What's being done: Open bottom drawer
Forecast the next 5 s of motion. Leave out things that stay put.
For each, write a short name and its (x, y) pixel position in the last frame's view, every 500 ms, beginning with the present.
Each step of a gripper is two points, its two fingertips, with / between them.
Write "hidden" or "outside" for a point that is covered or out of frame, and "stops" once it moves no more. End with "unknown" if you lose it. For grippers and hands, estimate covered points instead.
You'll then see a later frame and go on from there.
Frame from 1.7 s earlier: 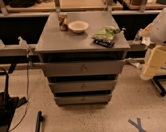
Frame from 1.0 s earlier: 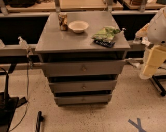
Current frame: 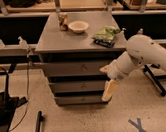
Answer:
robot gripper: (100, 70)/(104, 100) (100, 71)/(104, 100) (99, 78)/(102, 104) (100, 87)/(99, 111) (99, 92)/(97, 115) (97, 95)/(95, 116) (96, 99)/(94, 117) (96, 105)/(96, 119) (99, 105)/(96, 120) (99, 103)/(95, 119) (99, 99)/(93, 116)

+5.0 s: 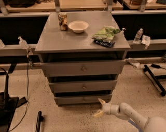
robot gripper: (99, 99)/(93, 116) (98, 93)/(92, 110) (98, 91)/(92, 107) (96, 91)/(91, 105) (94, 92)/(91, 103) (93, 94)/(91, 102) (92, 97)/(92, 100) (92, 97)/(92, 100) (92, 97)/(92, 100) (92, 97)/(92, 100) (94, 95)/(91, 102)

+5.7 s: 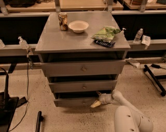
robot gripper: (96, 92)/(91, 106) (95, 93)/(91, 105) (95, 95)/(92, 107) (95, 95)/(92, 107) (96, 95)/(92, 108) (95, 99)/(93, 105) (94, 102)/(94, 105) (95, 99)/(93, 108) (96, 97)/(94, 109) (98, 94)/(95, 110) (97, 94)/(96, 106)

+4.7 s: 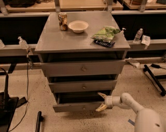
robot gripper: (98, 93)/(96, 110) (97, 95)/(96, 104) (95, 96)/(96, 98) (95, 97)/(96, 98) (95, 98)/(96, 99) (95, 98)/(95, 100) stops

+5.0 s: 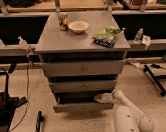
robot gripper: (94, 97)/(94, 99) (94, 97)/(94, 99) (94, 97)/(94, 99) (94, 97)/(94, 99) (95, 97)/(95, 98) (96, 92)/(95, 101) (95, 93)/(94, 98) (95, 96)/(95, 97) (94, 97)/(95, 98) stops

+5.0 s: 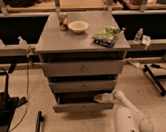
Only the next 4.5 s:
robot gripper: (94, 97)/(94, 99) (93, 98)/(93, 99) (93, 98)/(93, 100) (93, 98)/(93, 100) (93, 98)/(93, 100) (93, 98)/(93, 100) (93, 97)/(93, 101) (95, 93)/(93, 105) (95, 94)/(93, 108) (94, 99)/(93, 103)

